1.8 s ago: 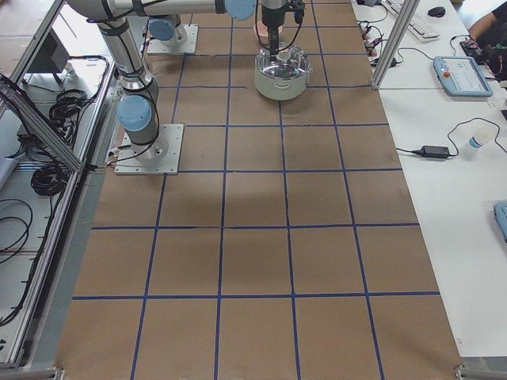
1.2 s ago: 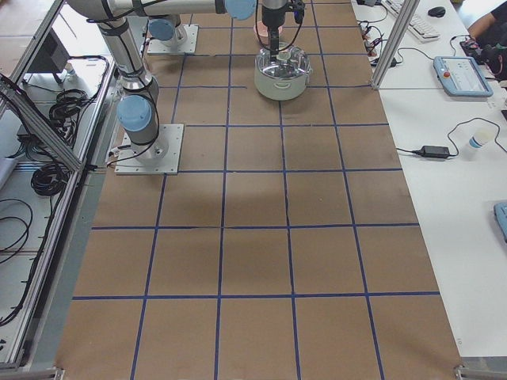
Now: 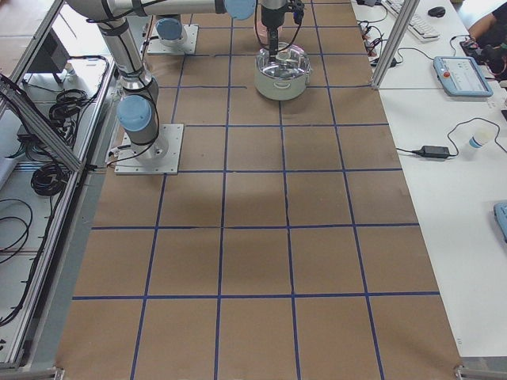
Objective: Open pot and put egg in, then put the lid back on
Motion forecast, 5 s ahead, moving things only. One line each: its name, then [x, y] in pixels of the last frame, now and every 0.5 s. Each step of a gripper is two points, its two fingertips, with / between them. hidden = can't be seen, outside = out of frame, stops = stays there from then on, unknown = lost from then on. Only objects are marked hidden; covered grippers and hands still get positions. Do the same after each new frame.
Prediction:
robot's left gripper: outside/[281, 3] outside/[284, 3] [278, 2]/[282, 12] [273, 12]/[279, 21] [266, 21]/[273, 29] [265, 25]/[272, 33] [265, 26]/[272, 34] [266, 26]/[273, 34] stops

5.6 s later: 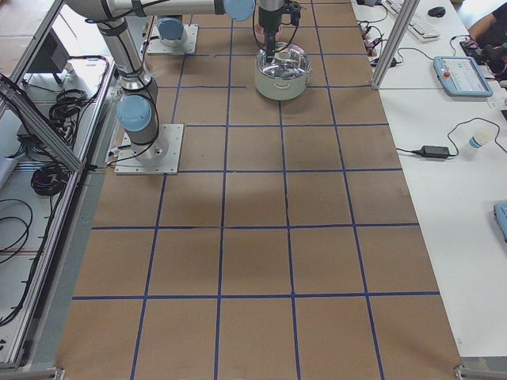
robot's left gripper: [267, 32]/[274, 39] [268, 33]/[273, 40] [269, 35]/[272, 40] [269, 36]/[272, 40] [268, 36]/[272, 40] [268, 36]/[272, 40] [268, 36]/[271, 41] [269, 36]/[272, 40] [269, 35]/[272, 39] [270, 30]/[273, 34] [273, 22]/[276, 26]

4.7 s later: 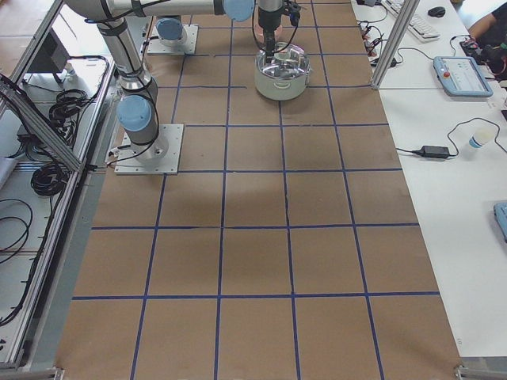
glass pot lid: [283, 61] [283, 61] [283, 61] [283, 61] [283, 61] [283, 61] [283, 61] [283, 60] [283, 59] [280, 54] [276, 53]
robot's left gripper: [271, 27]/[274, 31] [274, 20]/[277, 24] [275, 18]/[278, 22] [278, 17]/[281, 20] [280, 18]/[282, 21] [280, 17]/[283, 20] [280, 17]/[283, 20] [280, 17]/[283, 20] [280, 17]/[283, 20] [281, 16]/[284, 19] [283, 22]/[287, 25]
robot's right gripper: [267, 47]/[269, 63] [267, 47]/[269, 63] [267, 47]/[269, 63] [269, 44]/[270, 59] [276, 34]/[278, 47] [281, 38]/[284, 51] [283, 45]/[286, 57] [282, 50]/[284, 58] [282, 51]/[284, 58] [281, 38]/[283, 45] [275, 41]/[276, 50]

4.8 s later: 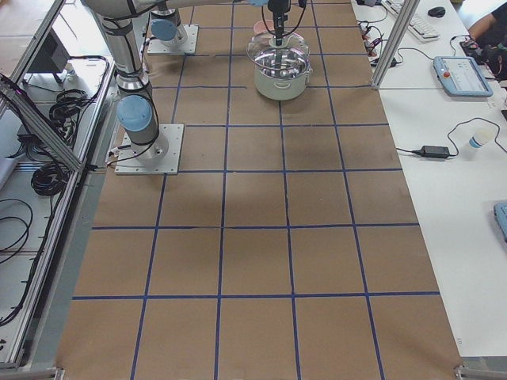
glass pot lid: [278, 50] [272, 57] stops
robot's left gripper: [282, 19]/[285, 22] [286, 28]/[290, 31] [290, 39]/[295, 42] [292, 48]/[299, 50] [290, 57]/[298, 58] [290, 64]/[298, 65] [293, 67]/[301, 68] [292, 68]/[301, 68] [291, 61]/[303, 62] [287, 46]/[301, 48] [282, 20]/[295, 24]
robot's right gripper: [278, 38]/[279, 46] [272, 46]/[273, 54] [271, 47]/[272, 55] stops

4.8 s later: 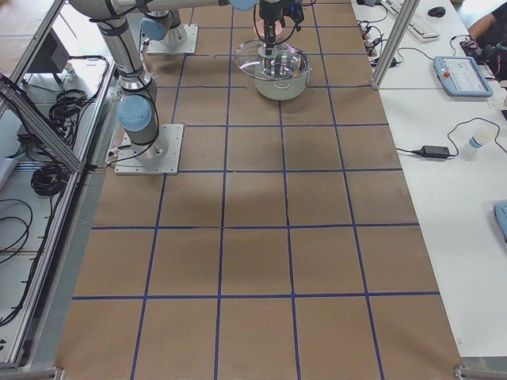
glass pot lid: [268, 59] [269, 57] [270, 55] [271, 53] [279, 54] [280, 57] stops
robot's left gripper: [284, 30]/[298, 33] [276, 4]/[287, 9] outside outside outside outside stops
robot's right gripper: [268, 46]/[269, 55] [266, 47]/[267, 55] [265, 48]/[266, 56] [269, 43]/[270, 50] [279, 43]/[280, 50] [280, 47]/[281, 55] stops

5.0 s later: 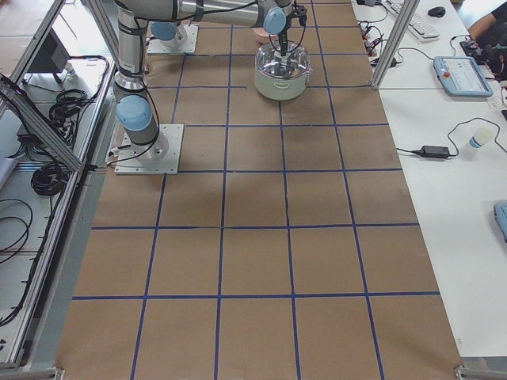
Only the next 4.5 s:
robot's right gripper: [282, 49]/[284, 57] [282, 50]/[284, 58] [282, 51]/[284, 58] [282, 52]/[284, 59] [283, 52]/[285, 60] [284, 46]/[287, 59] [286, 46]/[289, 59] [281, 39]/[282, 53] [273, 37]/[273, 52] [273, 38]/[274, 53]

